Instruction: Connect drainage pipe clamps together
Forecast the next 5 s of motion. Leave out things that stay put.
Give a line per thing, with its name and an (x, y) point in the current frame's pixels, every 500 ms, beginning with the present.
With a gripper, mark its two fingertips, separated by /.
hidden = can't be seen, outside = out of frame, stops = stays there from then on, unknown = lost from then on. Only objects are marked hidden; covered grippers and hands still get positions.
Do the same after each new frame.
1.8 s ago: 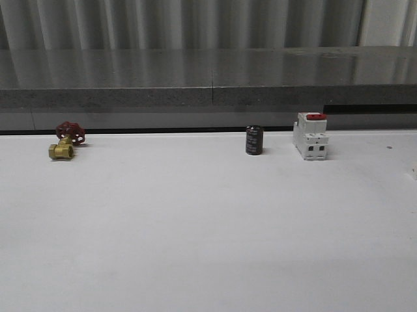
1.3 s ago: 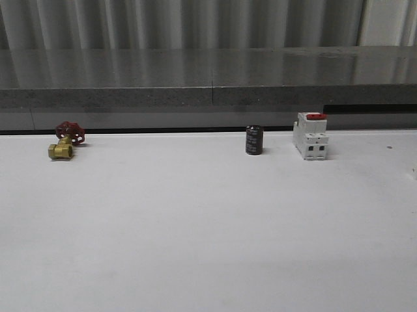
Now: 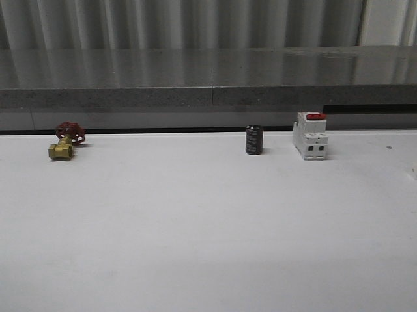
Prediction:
white half-ring pipe clamp: hidden hidden hidden hidden hidden hidden hidden hidden (18, 157) (123, 164) (127, 164)
robot's left gripper: outside outside outside outside outside outside outside outside outside (88, 149)/(100, 147) (95, 150)/(107, 148)

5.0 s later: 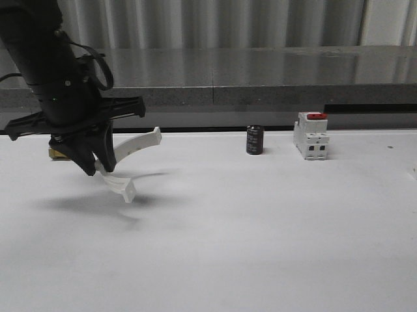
white half-ring pipe clamp: (127, 164) (135, 181) (141, 195) stops
robot's left gripper: (95, 150)/(107, 148) (111, 178)/(123, 177) (98, 179)/(138, 174) (49, 107)/(91, 104) outside outside stops

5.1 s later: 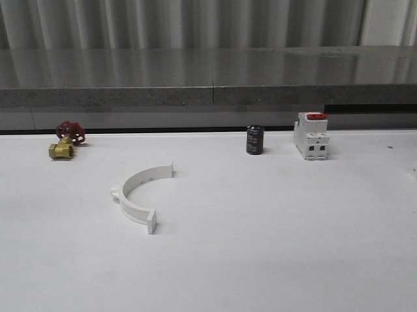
white half-ring pipe clamp: (415, 172) (415, 172) (415, 172) (414, 170) (408, 160) (311, 152) (233, 156) (212, 176) (204, 183) (201, 183) (198, 186)
robot's right gripper: outside outside outside outside outside (316, 158)/(331, 158) (236, 163)/(250, 162) (227, 174)/(242, 174) (220, 187)/(234, 187) (218, 186)/(232, 186) (216, 192)/(230, 193)

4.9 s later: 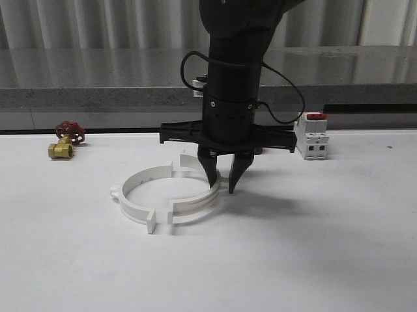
white half-ring pipe clamp: (199, 187) (197, 186) (195, 187) (191, 191) (188, 195) stops
robot's right gripper: (216, 192)/(230, 193) (214, 191)/(228, 192) (210, 195)/(224, 196) (207, 201)/(221, 202) (204, 201)/(218, 202) (193, 197)/(223, 201) (191, 146)/(223, 148) (296, 32)/(330, 34) outside stops

